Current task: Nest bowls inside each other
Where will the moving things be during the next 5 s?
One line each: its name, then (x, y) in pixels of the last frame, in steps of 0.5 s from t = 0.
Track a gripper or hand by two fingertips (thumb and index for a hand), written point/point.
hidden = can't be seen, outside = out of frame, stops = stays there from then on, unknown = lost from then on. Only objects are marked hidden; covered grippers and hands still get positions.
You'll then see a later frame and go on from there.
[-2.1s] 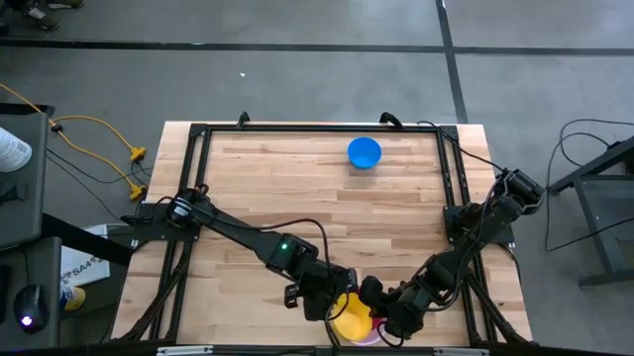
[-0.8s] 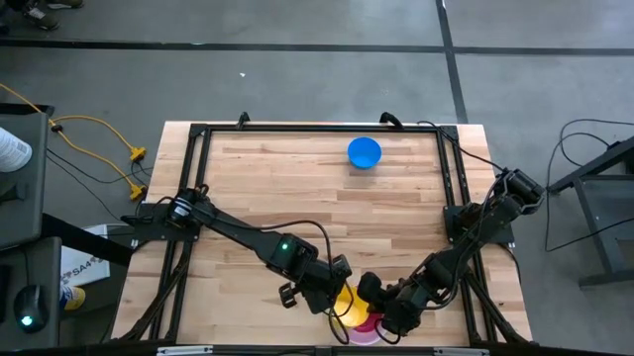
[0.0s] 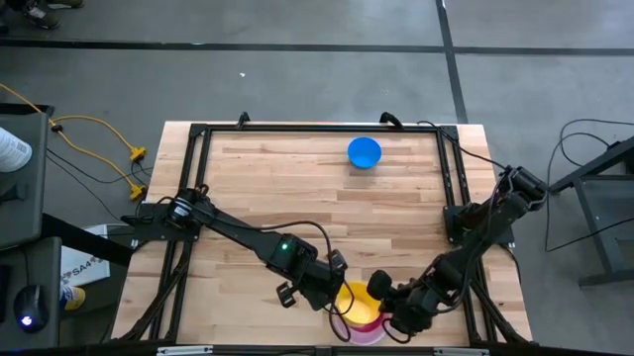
yellow bowl: (358, 304) (369, 311) (364, 303) (362, 297) stops
large lilac bowl: (362, 317) (364, 315) (362, 311) (361, 304) stops
red bowl: (362, 311) (366, 310) (364, 305) (362, 298) hidden hidden hidden hidden hidden hidden hidden
robot's right gripper: (378, 309)/(378, 309) (391, 317)/(391, 317) (383, 309)/(383, 309) (381, 306)/(381, 306) (380, 307)/(380, 307) (379, 306)/(379, 306) (381, 301)/(381, 301) (381, 303)/(381, 303) (380, 304)/(380, 304) (381, 303)/(376, 300) (379, 289)/(376, 284)

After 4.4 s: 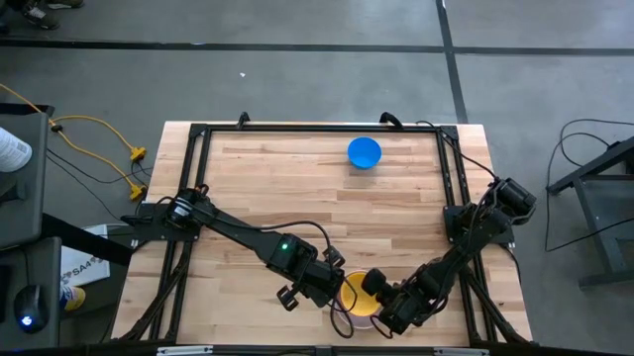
robot's left gripper: (323, 284)/(320, 287) (322, 284)/(319, 286) (299, 271)/(296, 273) (278, 254)/(276, 258) (274, 241)/(272, 244) stops
robot's right gripper: (381, 304)/(378, 301) (377, 299)/(372, 294) (377, 262)/(375, 256) (373, 220)/(373, 214) (364, 169)/(367, 163) (364, 157)/(367, 153) (360, 168)/(362, 163) stops

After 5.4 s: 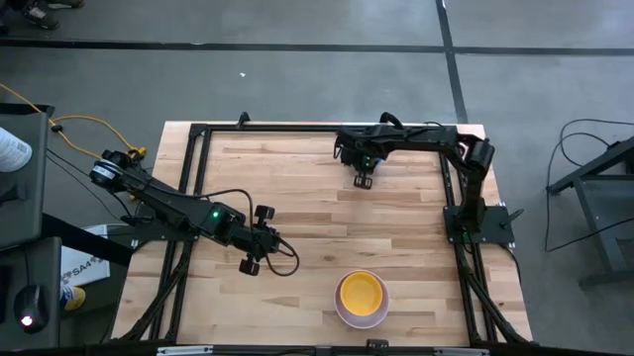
blue bowl: (367, 152) (366, 185) (368, 242) (373, 280) (369, 288) (364, 292) (362, 294) stops
robot's left gripper: (276, 241)/(275, 244) (275, 240)/(274, 244) (278, 241)/(277, 245) (293, 246)/(292, 250) (293, 246)/(293, 250) (293, 246)/(293, 250) (293, 246)/(292, 250) (293, 246)/(292, 250) (293, 246)/(292, 250) (292, 246)/(291, 250) (286, 236)/(285, 239)
robot's right gripper: (362, 167)/(362, 167) (363, 189)/(363, 189) (379, 266)/(379, 266) (390, 295)/(390, 295) (387, 300)/(387, 300) (380, 303)/(380, 303) (377, 305)/(376, 305) (376, 307)/(373, 304) (376, 309)/(372, 306) (369, 298)/(367, 294) (371, 279)/(370, 274)

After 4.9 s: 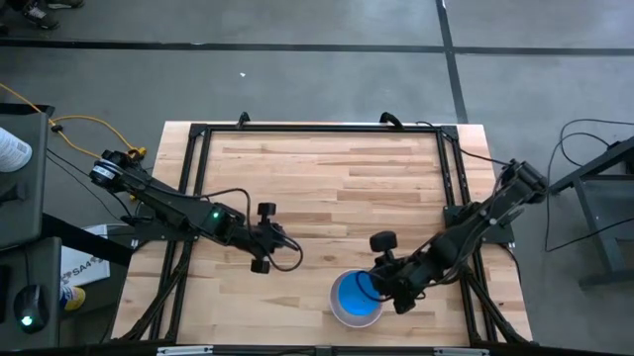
robot's left gripper: (286, 238)/(286, 241) (285, 235)/(285, 239) (291, 237)/(291, 241) (294, 238)/(294, 242) (298, 239)/(298, 243) (302, 239)/(302, 243) stops
robot's right gripper: (371, 280)/(369, 275) (387, 265)/(386, 260) (404, 243)/(403, 238) (417, 229)/(416, 224) (427, 222)/(425, 218) (426, 242)/(422, 237) (432, 250)/(428, 246) (428, 261)/(423, 257) (430, 269)/(425, 265) stops

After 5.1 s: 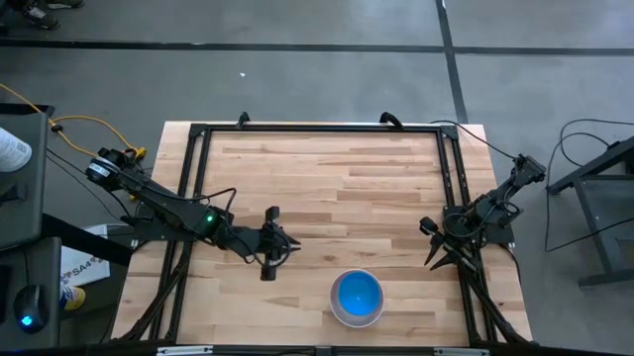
robot's left gripper: (302, 243)/(302, 247) (288, 245)/(288, 248) (272, 234)/(271, 238) (261, 227)/(260, 231) (253, 223)/(253, 227) (246, 231)/(245, 235) (241, 243)/(239, 246) stops

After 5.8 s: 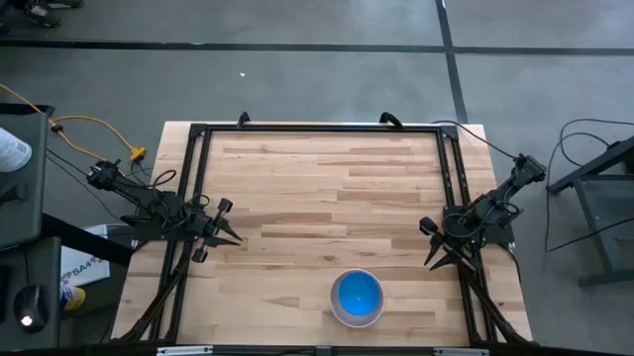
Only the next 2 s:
human hand: outside outside outside (2, 345)/(5, 329) (6, 326)/(13, 309)

